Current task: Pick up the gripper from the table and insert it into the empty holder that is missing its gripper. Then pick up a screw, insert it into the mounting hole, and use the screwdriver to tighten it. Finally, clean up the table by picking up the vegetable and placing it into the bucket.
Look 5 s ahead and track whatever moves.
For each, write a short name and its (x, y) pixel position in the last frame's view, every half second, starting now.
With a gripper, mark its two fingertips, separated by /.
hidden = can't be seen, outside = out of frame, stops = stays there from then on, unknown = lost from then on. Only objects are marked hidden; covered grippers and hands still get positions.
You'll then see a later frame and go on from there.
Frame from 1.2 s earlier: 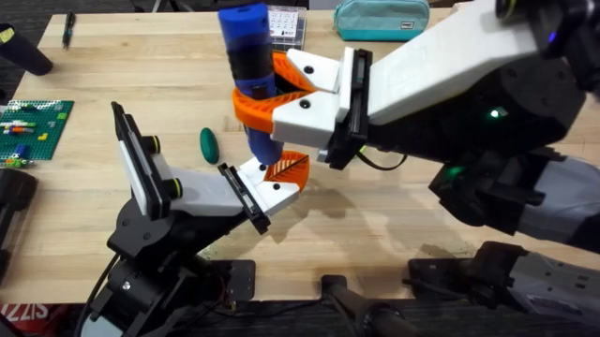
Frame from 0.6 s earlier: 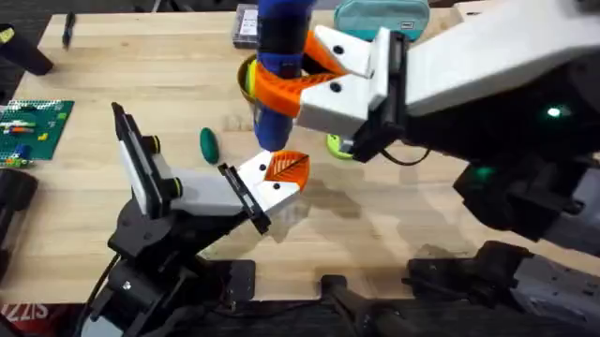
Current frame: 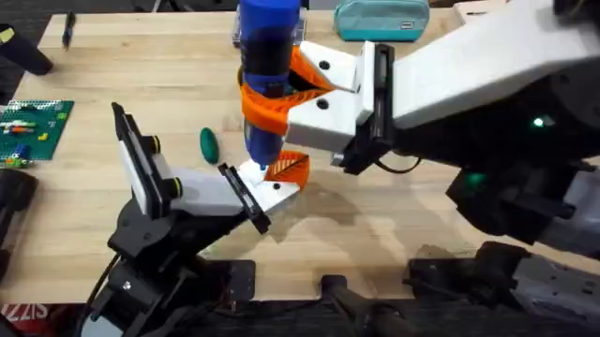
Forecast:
blue electric screwdriver: (265, 78) (262, 85) (261, 83) (261, 81) (260, 80) (260, 81) (260, 84) (262, 87) (262, 89) (266, 70) (274, 41)
right gripper: (242, 92)/(263, 54) (240, 95)/(260, 60) (239, 94)/(259, 59) (238, 92)/(258, 57) (237, 91)/(257, 56) (237, 92)/(257, 57) (238, 94)/(257, 59) (240, 97)/(259, 61) (239, 98)/(259, 63) (245, 73)/(271, 39) (251, 34)/(289, 2)

